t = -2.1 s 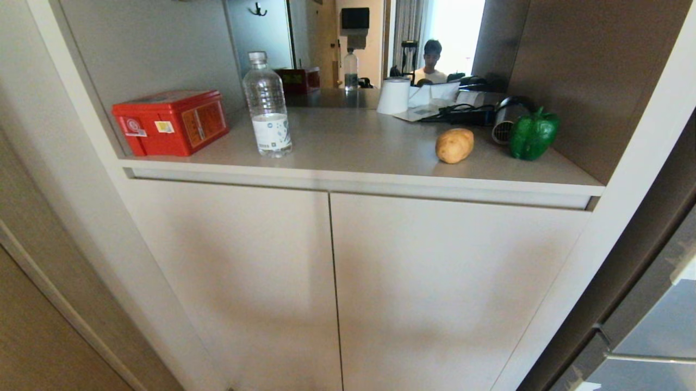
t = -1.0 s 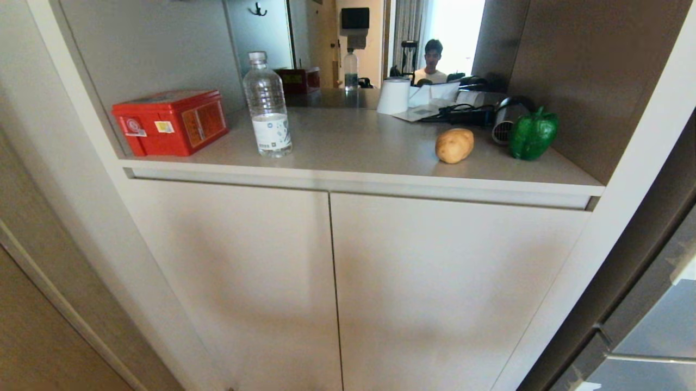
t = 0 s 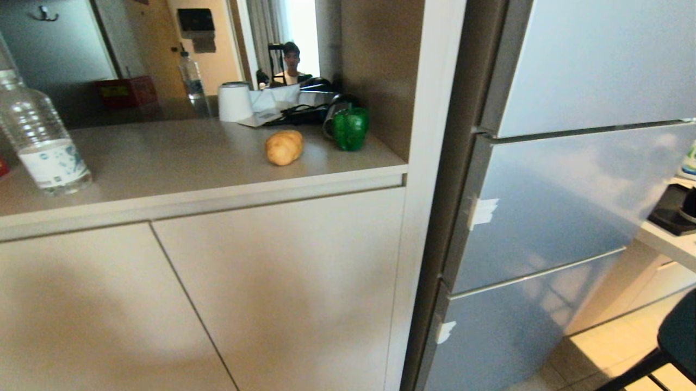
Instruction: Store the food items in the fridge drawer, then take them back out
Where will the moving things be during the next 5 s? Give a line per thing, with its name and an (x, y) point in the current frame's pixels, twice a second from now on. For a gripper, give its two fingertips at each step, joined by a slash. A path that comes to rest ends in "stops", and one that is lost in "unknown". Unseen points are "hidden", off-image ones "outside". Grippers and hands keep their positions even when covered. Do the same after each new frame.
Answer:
silver middle fridge door: (565, 206) (469, 200) (373, 195) (283, 189) stops
robot's left gripper: outside outside outside outside (82, 349)/(84, 349) (183, 285)/(185, 286) (183, 240)/(185, 239) (191, 235)/(194, 234) (187, 229)/(189, 228) (188, 226)/(189, 226) (203, 236)/(205, 236)

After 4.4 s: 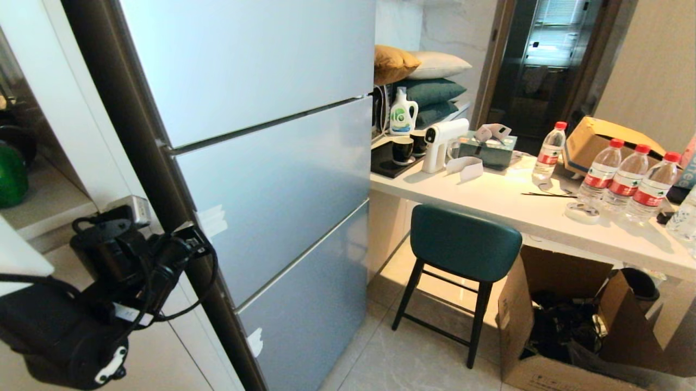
silver middle fridge door: (283, 189) (283, 189) (284, 189) (285, 189) (287, 190) (289, 191) (300, 198) (315, 206) (328, 212) (340, 216) (379, 211)
robot's left gripper: (186, 228)/(188, 227) (203, 236)/(204, 236) (203, 231)/(205, 230) (207, 225)/(209, 225) (215, 223)/(217, 223) (223, 227)/(224, 227) (242, 238)/(243, 237) (271, 251)/(272, 251) (296, 266)/(297, 267) (325, 275)/(326, 275) (369, 281)/(371, 282)

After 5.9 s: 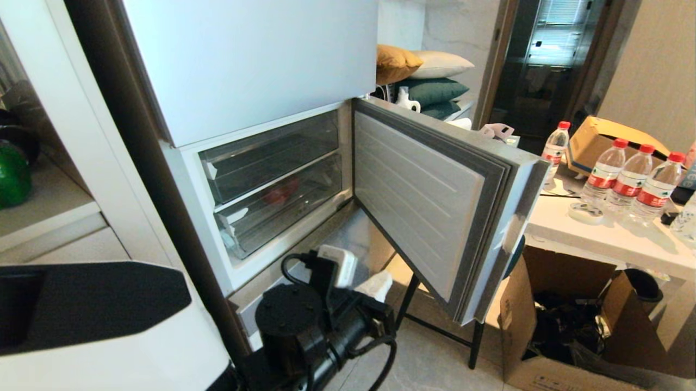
silver middle fridge door: (448, 202) (462, 194) (468, 189) stops
robot's left gripper: (377, 269)/(379, 270) (270, 216)/(272, 216) (123, 219)/(125, 218) (65, 239)/(68, 239) (44, 250)/(47, 251) (57, 373)/(60, 374) outside outside outside outside outside
robot's right gripper: outside outside outside outside outside outside outside outside outside outside (649, 237)/(651, 237)

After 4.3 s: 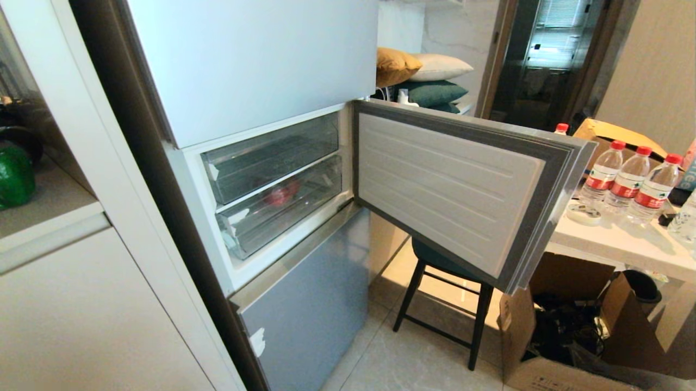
robot's right gripper: outside (691, 265)/(693, 265) (594, 208)/(596, 208) (557, 203)/(558, 203) (554, 208)/(555, 208) (576, 203)/(577, 203) (593, 197)/(595, 197) (605, 196)/(606, 196) (606, 203)/(607, 203) (597, 195)/(598, 196) (591, 199)/(592, 199)

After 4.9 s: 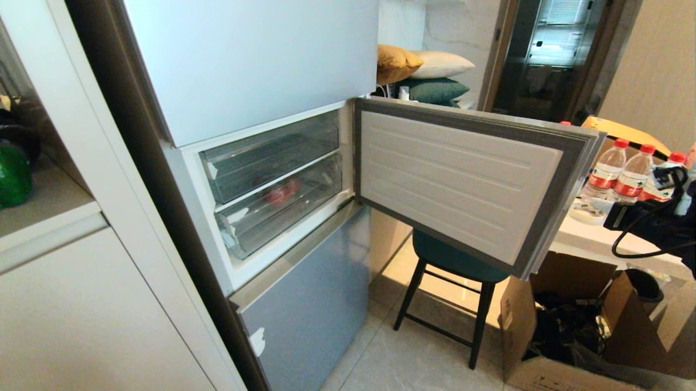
robot's right gripper: (591, 197)/(592, 197) (591, 202)/(592, 202) (584, 193)/(585, 193) (580, 195)/(581, 195) (596, 195)/(597, 195) (582, 186)/(583, 186) (560, 185)/(561, 185) (567, 184)/(568, 184) (591, 190)/(593, 190) (588, 199)/(589, 199) (611, 220)/(612, 220)

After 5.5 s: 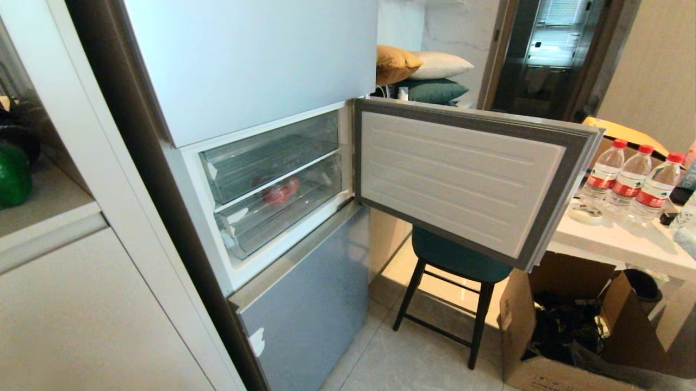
silver middle fridge door: (476, 177) (476, 177) (476, 177) (476, 177) (476, 177) (496, 181) (539, 188) (633, 210) (676, 217) hidden hidden
robot's right gripper: (682, 226)/(684, 226) (694, 360)/(695, 359) outside outside outside stops

